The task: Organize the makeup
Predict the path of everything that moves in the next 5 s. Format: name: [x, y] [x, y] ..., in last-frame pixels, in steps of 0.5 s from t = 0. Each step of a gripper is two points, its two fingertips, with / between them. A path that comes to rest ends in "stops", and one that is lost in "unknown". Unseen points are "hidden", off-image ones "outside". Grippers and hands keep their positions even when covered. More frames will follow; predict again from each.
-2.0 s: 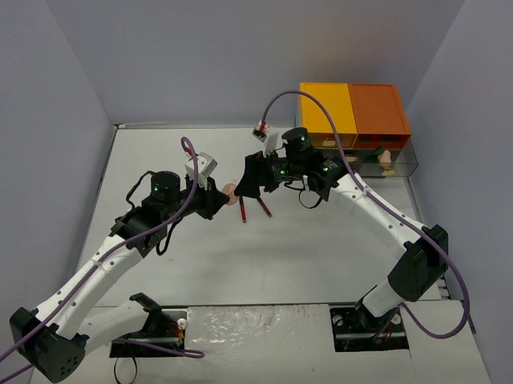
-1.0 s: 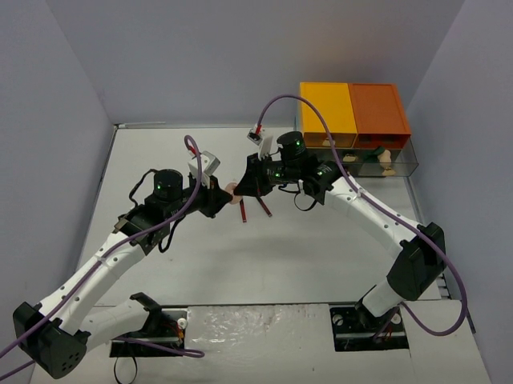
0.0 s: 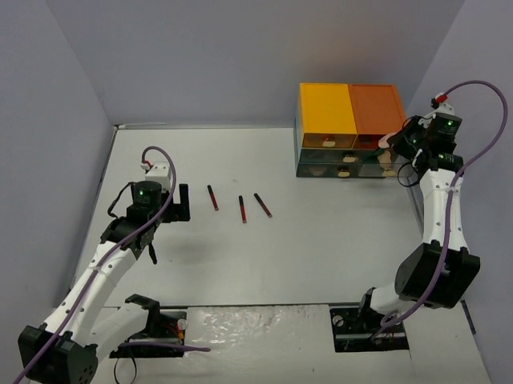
round pink powder puff: [388, 141] [374, 143] [386, 145] [385, 144] hidden hidden hidden hidden hidden hidden hidden
clear drawer of orange box: [386, 158] [386, 158] [386, 157] [385, 154] [382, 142] stops
robot's right gripper: [387, 138]/[387, 138] [379, 137]/[395, 148] [405, 158]/[413, 165] [382, 172]/[389, 178] [379, 143]/[388, 150] [372, 139]/[383, 146] [361, 140]/[375, 145] [315, 150]/[334, 150] [317, 145]/[336, 146] [321, 143]/[336, 143] [322, 143]/[331, 143]

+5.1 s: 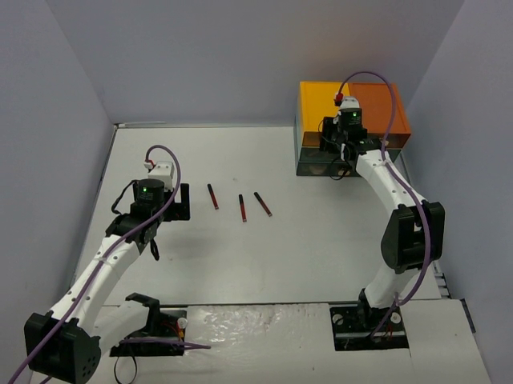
clear drawer of yellow box: [329, 140] [330, 149] [331, 153] stops
red lip gloss with black cap: [263, 205] [263, 205] [263, 205] [263, 205] [263, 205] [266, 193] [288, 145] [330, 142] [336, 142] [339, 141] [340, 141]
robot's left gripper: [158, 205]/[187, 206] [158, 205]/[187, 206] [159, 206]/[187, 207] [158, 206]/[187, 207] [158, 206]/[187, 207] [159, 206]/[187, 207] [158, 206]/[186, 207] [148, 206]/[178, 208] stops
robot's right gripper: [322, 143]/[331, 144] [325, 165]/[335, 165] [314, 165]/[335, 163] [251, 199]/[267, 191] [258, 203]/[268, 198] [260, 205]/[261, 205] [298, 117]/[300, 116] [323, 145]/[325, 144] [312, 150]/[323, 142] [235, 180]/[252, 171] [237, 210]/[249, 207]

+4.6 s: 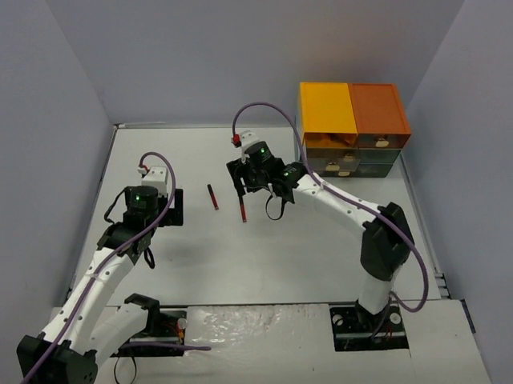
red lip gloss with black cap: [242, 209] [244, 208] [263, 195] [300, 166] [332, 144] stops
red lip gloss with black cap: [212, 197] [212, 197] [212, 197] [212, 197] [212, 197] [212, 197] [212, 197] [214, 198] [264, 170] [336, 138] [334, 150]
robot's right gripper: [235, 186]/[251, 178] [237, 209]/[248, 206] [250, 206]/[251, 205] [319, 118]/[320, 117] [322, 144]/[329, 135] [264, 148]/[278, 132] [209, 198]/[223, 188] [206, 199]/[214, 195] [225, 195]/[227, 194] [330, 118]/[332, 116] [328, 146]/[336, 134]

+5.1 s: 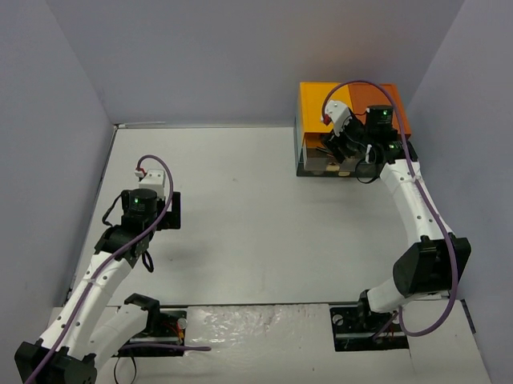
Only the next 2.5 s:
clear drawer of yellow box: [331, 153] [331, 153] [330, 150] [327, 139] stops
robot's left gripper: [145, 212]/[175, 213] [146, 212]/[176, 213] [146, 212]/[176, 213] [146, 212]/[176, 213] [145, 212]/[175, 213] [110, 174]/[147, 172]
robot's right gripper: [326, 147]/[337, 132] [344, 161]/[358, 158] [331, 172]/[344, 172] [323, 140]/[335, 141] [332, 130]/[361, 130] [394, 152]/[434, 158]

